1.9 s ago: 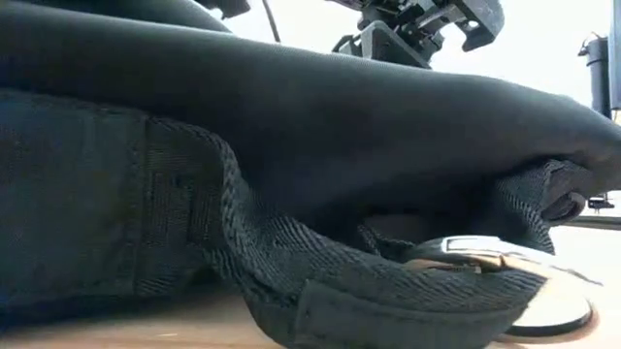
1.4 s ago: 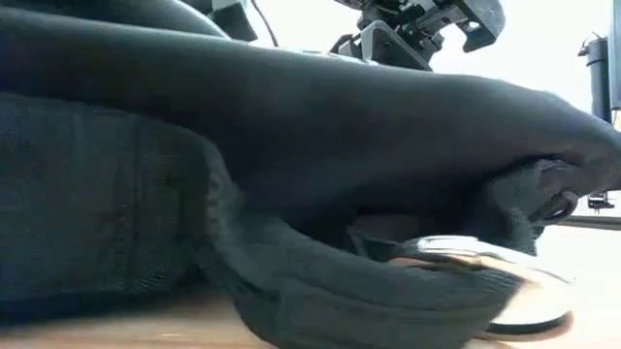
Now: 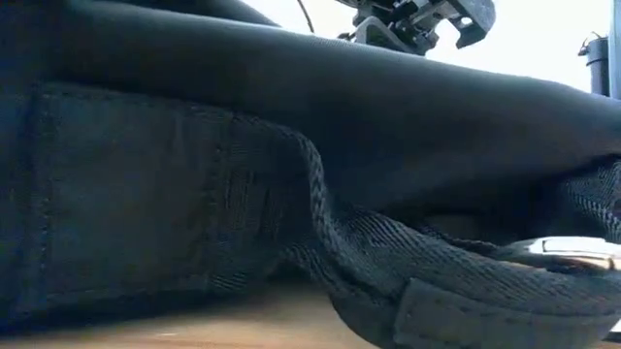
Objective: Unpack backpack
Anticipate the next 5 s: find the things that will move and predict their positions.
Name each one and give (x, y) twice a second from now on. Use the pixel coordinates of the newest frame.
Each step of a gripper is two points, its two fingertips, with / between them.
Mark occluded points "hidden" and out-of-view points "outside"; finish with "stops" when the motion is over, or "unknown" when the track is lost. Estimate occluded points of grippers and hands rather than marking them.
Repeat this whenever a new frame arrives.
black backpack: (296, 174) (272, 162) (260, 157) (251, 154) (249, 153) (250, 155) (252, 159) (254, 163) (252, 161) (250, 162) (247, 167)
white mesh pouch with orange trim: hidden hidden hidden hidden hidden hidden hidden hidden hidden (360, 30) (418, 29)
left gripper: outside (243, 63)/(252, 58) outside outside outside outside outside (245, 18)/(252, 12) (225, 19)/(234, 15) outside (178, 57)/(185, 55)
right gripper: (340, 111)/(369, 116) (311, 55)/(327, 58) outside outside outside outside (322, 46)/(337, 48) (314, 60)/(328, 63) (302, 38)/(312, 42) outside outside

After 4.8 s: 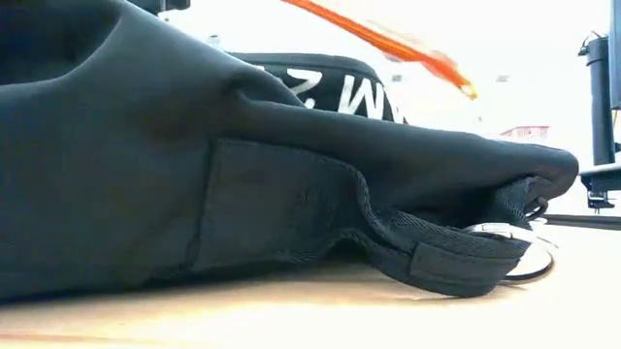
black backpack: (247, 167) (247, 167) (246, 169) (243, 169) (230, 169) (202, 180) (179, 189) (175, 187) (167, 178) (160, 182) (158, 183)
white mesh pouch with orange trim: (398, 24) (449, 36) (492, 49) (519, 60) (530, 74) (521, 100) (509, 118) (483, 105) (451, 141) (432, 163) (365, 158)
left gripper: (170, 58)/(177, 56) (191, 55)/(198, 52) (226, 54)/(232, 49) (247, 49)/(254, 44) (222, 63)/(232, 63) (206, 125)/(217, 124) (196, 173)/(208, 171) (213, 163)/(225, 161) (243, 121)/(254, 118) (257, 56)/(268, 48) (258, 67)/(267, 60)
right gripper: outside outside outside outside outside outside outside (536, 8)/(545, 9) (501, 44)/(510, 46) (442, 80)/(451, 83) (379, 86)/(387, 90)

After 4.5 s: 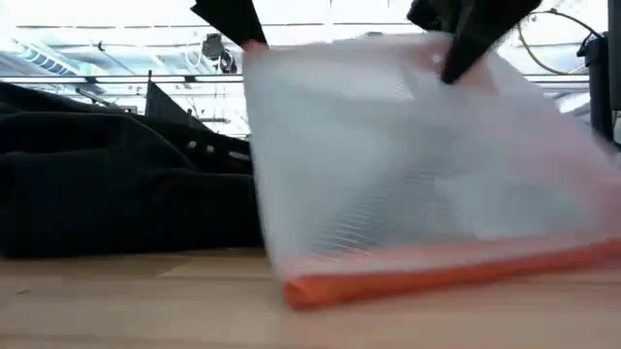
white mesh pouch with orange trim: (432, 163) (365, 158) (297, 153) (268, 164) (294, 198) (310, 219) stops
left gripper: (257, 56)/(268, 48) (258, 67)/(267, 60) (258, 78)/(267, 72) (246, 106)/(257, 101) (217, 161)/(233, 157) (213, 176)/(230, 172) (247, 131)/(261, 126) (281, 87)/(291, 79) (295, 62)/(309, 54) (296, 55)/(314, 48) (296, 57)/(314, 50)
right gripper: (442, 80)/(451, 83) (379, 86)/(387, 90) (316, 92)/(324, 98) (306, 99)/(315, 104) (374, 108)/(389, 110) (438, 122)/(456, 126) (496, 144)/(513, 158) (554, 167)/(571, 191) (544, 186)/(561, 212) (501, 190)/(523, 225) (489, 195)/(500, 217)

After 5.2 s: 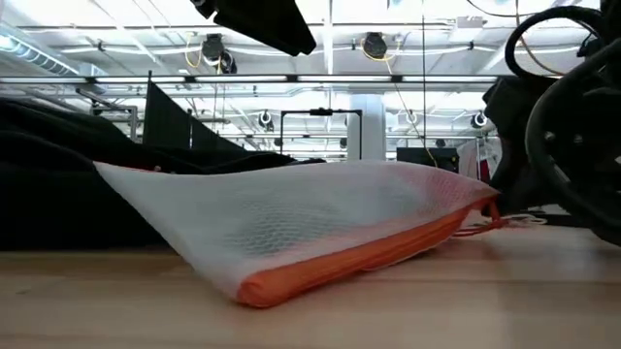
white mesh pouch with orange trim: (306, 221) (223, 189) (204, 136) (255, 159) (256, 143) (223, 96) (272, 93) (281, 95) (264, 100) (255, 100) (250, 100)
left gripper: (296, 57)/(314, 51) (304, 27)/(323, 14) outside outside outside outside outside outside outside outside outside
right gripper: (486, 199)/(490, 212) (452, 103)/(461, 113) outside outside outside outside outside outside outside outside outside

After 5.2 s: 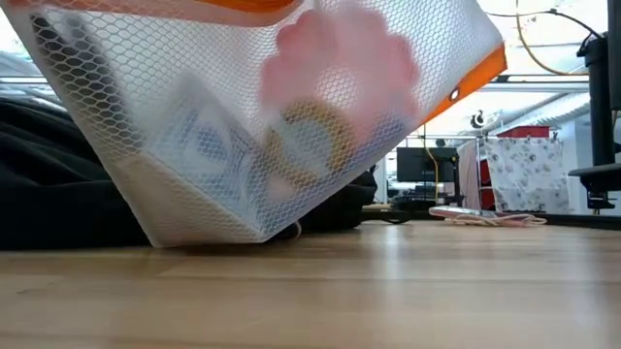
white mesh pouch with orange trim: (247, 100) (247, 100) (244, 109) (240, 98) (246, 86) (263, 70) (270, 58) (297, 76) (332, 99) (370, 113) (397, 114)

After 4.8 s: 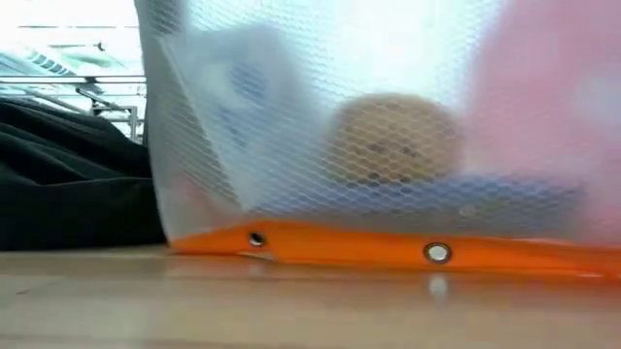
white mesh pouch with orange trim: (393, 116) (403, 111) (369, 111) (335, 116) (302, 116) (283, 116) (275, 117) (273, 118) (292, 122) (314, 125) (325, 128)

